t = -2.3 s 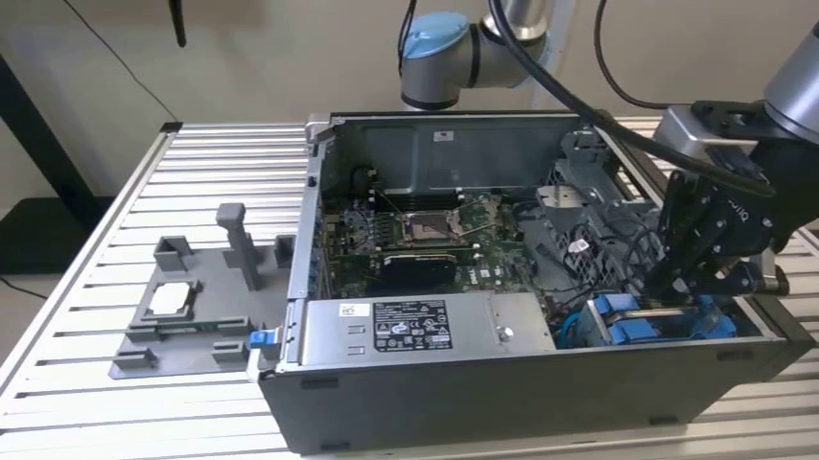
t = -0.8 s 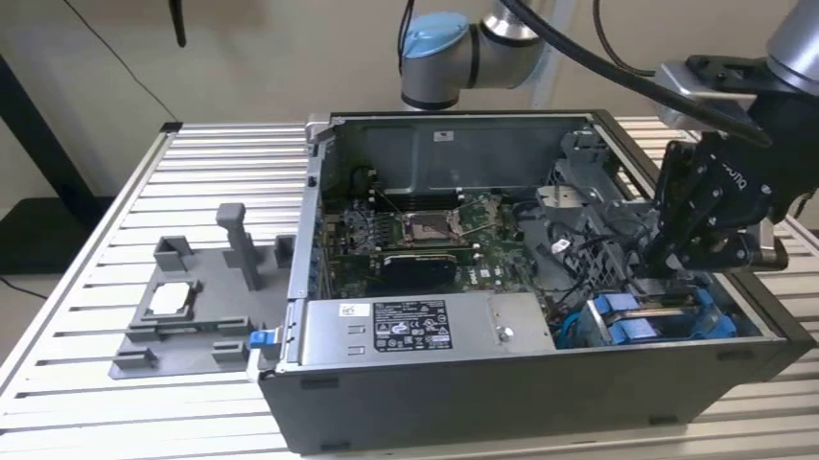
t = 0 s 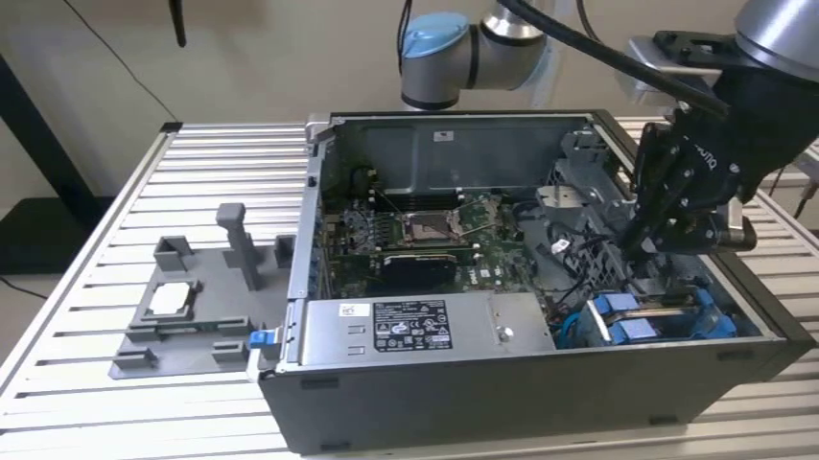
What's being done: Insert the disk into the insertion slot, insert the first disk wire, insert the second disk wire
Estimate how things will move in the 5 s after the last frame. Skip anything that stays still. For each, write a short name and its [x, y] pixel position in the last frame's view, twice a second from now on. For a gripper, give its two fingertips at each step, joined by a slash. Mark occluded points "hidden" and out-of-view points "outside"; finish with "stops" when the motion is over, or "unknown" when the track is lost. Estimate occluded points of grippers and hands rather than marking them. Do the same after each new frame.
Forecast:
gripper: [628, 247]/[633, 259] [612, 238]/[617, 250] [608, 235]/[613, 247] [606, 235]/[612, 247] [612, 235]/[619, 247] [614, 236]/[622, 247] [609, 237]/[616, 248] [608, 237]/[616, 248] [610, 241]/[613, 245] [610, 241]/[613, 245] [610, 237]/[619, 248]

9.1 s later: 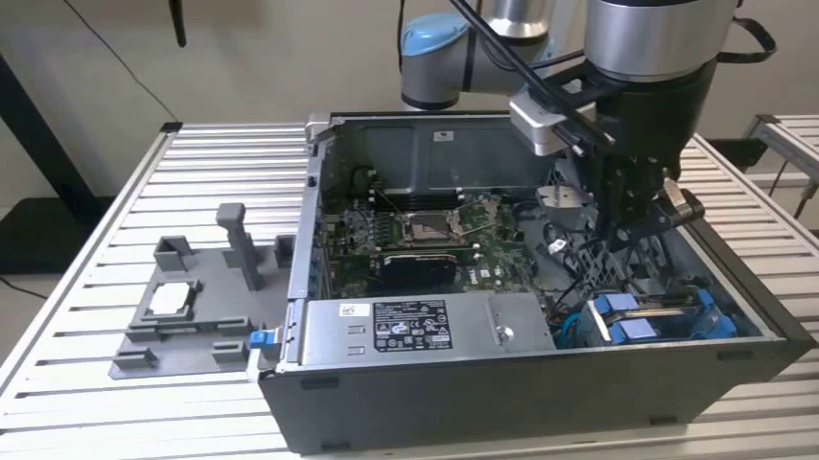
black disk cable with white tag: [575, 244] [575, 244] [576, 243] [577, 243] [584, 244] [593, 247] [600, 250] [605, 252] stops
gripper: [606, 236]/[615, 246] [603, 237]/[612, 247] [603, 238]/[611, 248] [605, 243]/[608, 247] [613, 251]/[617, 255] [625, 264]/[629, 268] [636, 277]/[640, 282] [645, 278]/[649, 283] [647, 278]/[651, 283] [650, 284]/[654, 289] [649, 289]/[653, 294]

